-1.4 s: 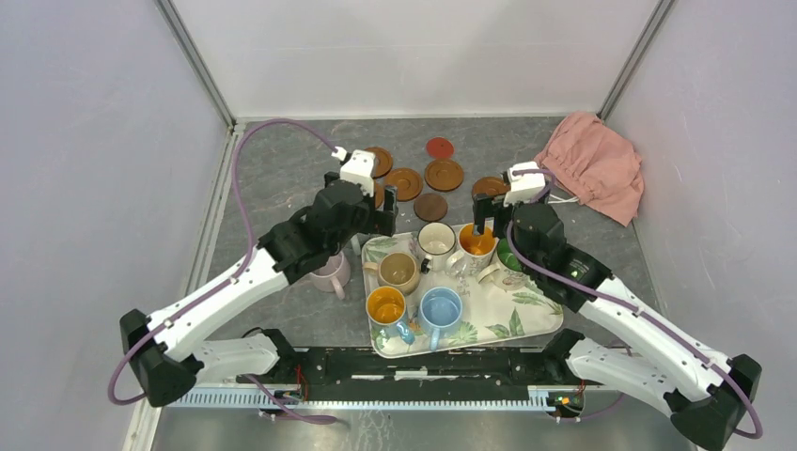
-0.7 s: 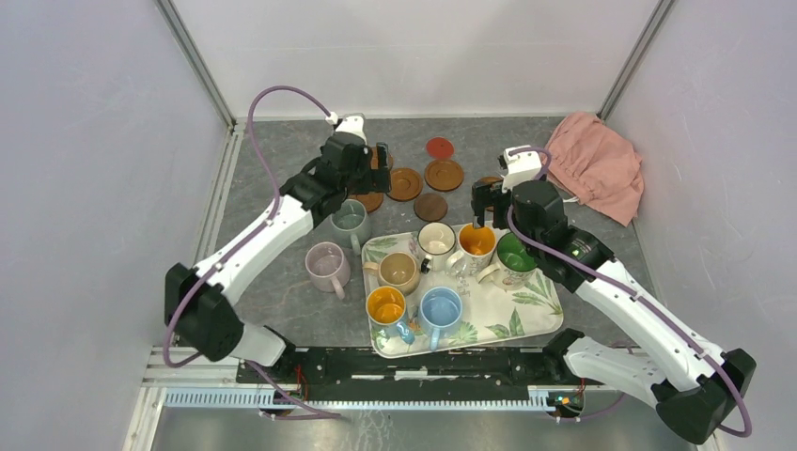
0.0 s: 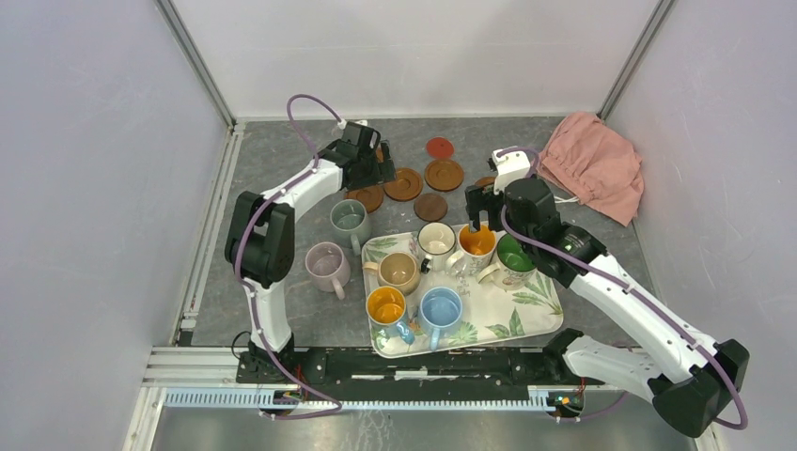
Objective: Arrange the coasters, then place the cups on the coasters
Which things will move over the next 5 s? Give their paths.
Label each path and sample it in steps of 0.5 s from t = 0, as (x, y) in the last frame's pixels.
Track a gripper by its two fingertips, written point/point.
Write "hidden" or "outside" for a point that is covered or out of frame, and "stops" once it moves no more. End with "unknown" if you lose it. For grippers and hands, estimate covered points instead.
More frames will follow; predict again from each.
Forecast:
brown wooden coaster: (364, 196) (361, 195) (359, 195) (346, 190) (327, 183) (315, 176) (309, 170) (303, 164) (295, 158) stops
robot's left gripper: (364, 185)/(394, 178) (365, 193)/(392, 183) (357, 193)/(384, 181) (338, 187)/(364, 173) (319, 178)/(344, 162) (313, 173)/(338, 158) (316, 173)/(341, 159) (306, 163)/(330, 147) (291, 156)/(313, 139) (301, 149)/(324, 133) (355, 138)/(383, 129)
robot's right gripper: (468, 206)/(506, 195) (464, 209)/(500, 197) (462, 210)/(499, 197) (462, 210)/(499, 197) (461, 211)/(497, 198) (459, 209)/(495, 196) (458, 211)/(493, 197) (453, 209)/(489, 196) (451, 208)/(486, 195) (454, 207)/(489, 193) (457, 204)/(493, 190)

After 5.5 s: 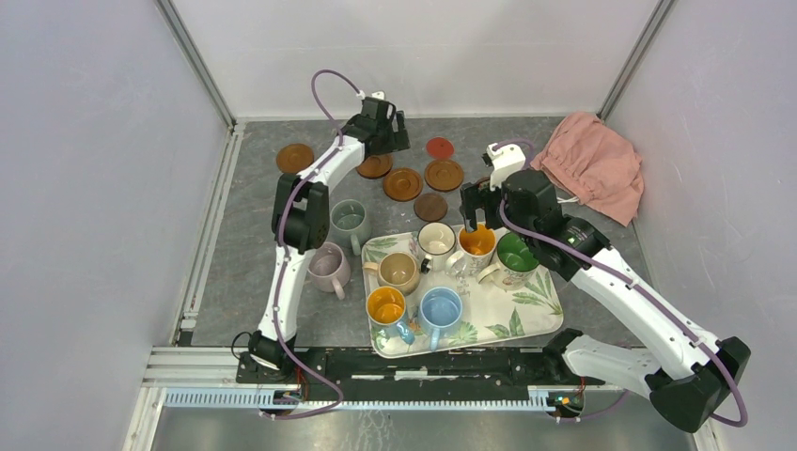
brown wooden coaster: (374, 162) (374, 162) (374, 162) (374, 162) (371, 162) (353, 160) (349, 159) (349, 159) (349, 159) (321, 157) (313, 157)
robot's left gripper: (379, 150)/(406, 144) (371, 155)/(399, 149) (367, 155)/(394, 149) (374, 159)/(402, 153) (369, 158)/(396, 153) (348, 155)/(375, 147) (343, 154)/(370, 146) (343, 155)/(369, 147) (342, 156)/(369, 147) (316, 154)/(342, 143) (310, 154)/(336, 143)

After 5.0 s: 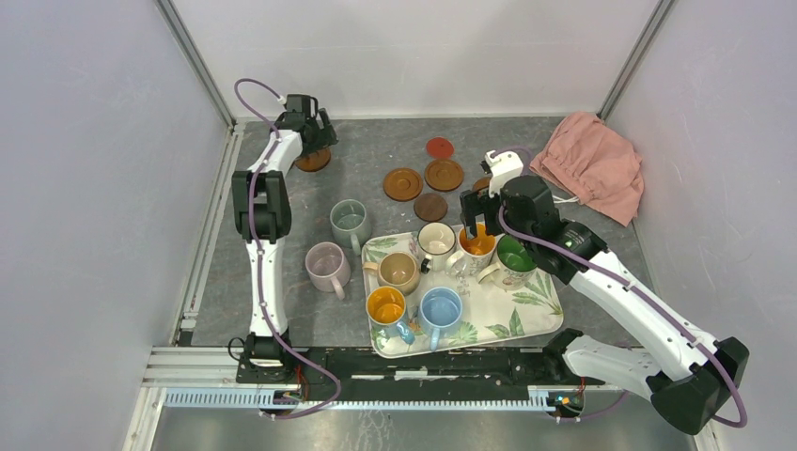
brown wooden coaster: (402, 184) (402, 184) (402, 184) (402, 184) (402, 184) (402, 184) (402, 184) (391, 177) (380, 170) (372, 164) (366, 161)
robot's left gripper: (310, 154)/(336, 143) (323, 163)/(350, 153) (324, 157)/(351, 148) (340, 151)/(368, 144) (385, 169)/(415, 168) (397, 175)/(427, 175) (405, 181)/(434, 181) (397, 175)/(426, 174) (368, 163)/(396, 158) (363, 159)/(391, 154) (364, 156)/(392, 151)

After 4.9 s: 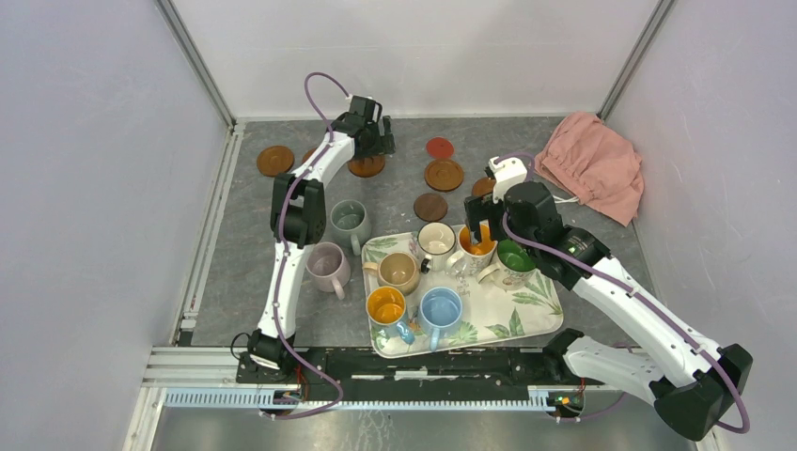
brown wooden coaster: (443, 174) (443, 174) (443, 174) (443, 174) (443, 174) (438, 172) (423, 167) (411, 163) stops
robot's left gripper: (364, 157)/(392, 152) (365, 153)/(392, 148) (391, 149)/(420, 146) (438, 164)/(468, 167) (443, 171)/(472, 173) (442, 170)/(470, 171) (420, 163)/(448, 161) (406, 158)/(434, 154) (409, 156)/(436, 152) (417, 156)/(444, 153) (418, 157)/(445, 154)

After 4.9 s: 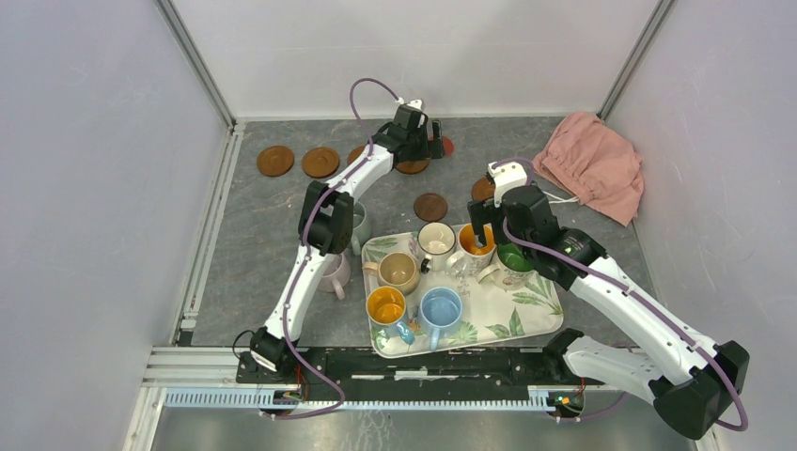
robot's left gripper: (418, 157)/(445, 154) (416, 161)/(443, 158) (418, 163)/(445, 160) (416, 162)/(444, 160) (405, 144)/(433, 140) (386, 157)/(418, 154) (369, 196)/(402, 197) (348, 219)/(382, 220) (353, 222)/(387, 223) (358, 217)/(391, 217) (362, 216)/(395, 216)
robot's right gripper: (475, 224)/(512, 211) (475, 224)/(512, 211) (476, 223)/(513, 210) (476, 223)/(513, 210) (468, 209)/(506, 197) (465, 168)/(503, 162) (462, 133)/(497, 129) (441, 122)/(471, 116) (432, 130)/(459, 123) (428, 132)/(453, 125) (423, 139)/(446, 127)

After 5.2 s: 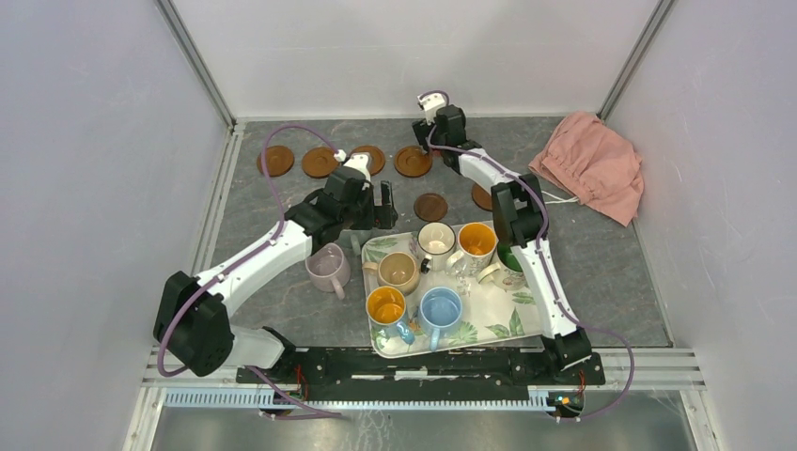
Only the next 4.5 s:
small red coaster: hidden (445, 150) (454, 153) (464, 157) (468, 158) (465, 158) (459, 157) stops
robot's right gripper: (426, 138)/(448, 127) (433, 138)/(456, 128) (455, 140)/(477, 136) (455, 149)/(482, 146) (462, 156)/(490, 158) (453, 156)/(479, 160) (446, 159)/(473, 162) (465, 138)/(496, 139) (476, 175)/(509, 177) (472, 186)/(504, 186)

